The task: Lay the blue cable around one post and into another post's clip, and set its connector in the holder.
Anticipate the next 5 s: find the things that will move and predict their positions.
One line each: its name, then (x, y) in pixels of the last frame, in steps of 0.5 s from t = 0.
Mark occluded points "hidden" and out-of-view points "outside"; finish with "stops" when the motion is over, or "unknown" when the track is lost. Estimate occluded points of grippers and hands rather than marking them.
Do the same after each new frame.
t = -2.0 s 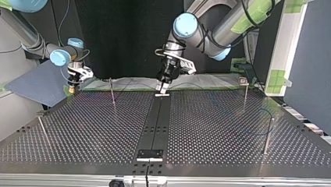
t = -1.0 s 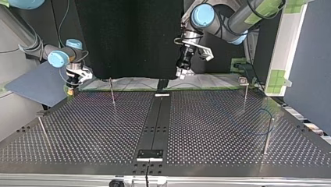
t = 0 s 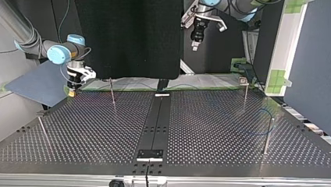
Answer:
blue cable with connector: (189, 85) (185, 91) (180, 92) (176, 92) (173, 92) stops
robot's right gripper: (75, 92) (69, 97) (59, 100) (47, 100) (45, 104) (40, 107) (40, 107) (42, 108) stops

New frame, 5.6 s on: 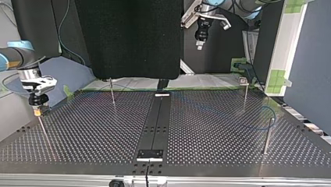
robot's right gripper: (42, 111) (42, 111) (41, 111) (41, 111) (41, 111) (42, 111) (42, 111) (41, 111) (40, 111) (37, 111) (32, 107)

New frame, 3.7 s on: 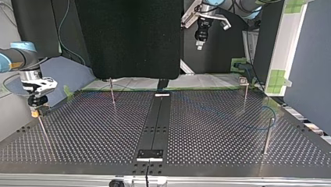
robot's left gripper: (198, 47) (198, 47) (198, 47) (198, 47) (198, 47) (198, 46) (199, 46) (195, 55) (194, 59) (200, 58) (202, 58)
robot's right gripper: (40, 111) (39, 111) (35, 110) (32, 103) (32, 98) (50, 92) (68, 92) (90, 91) (112, 82) (126, 76) (142, 65)

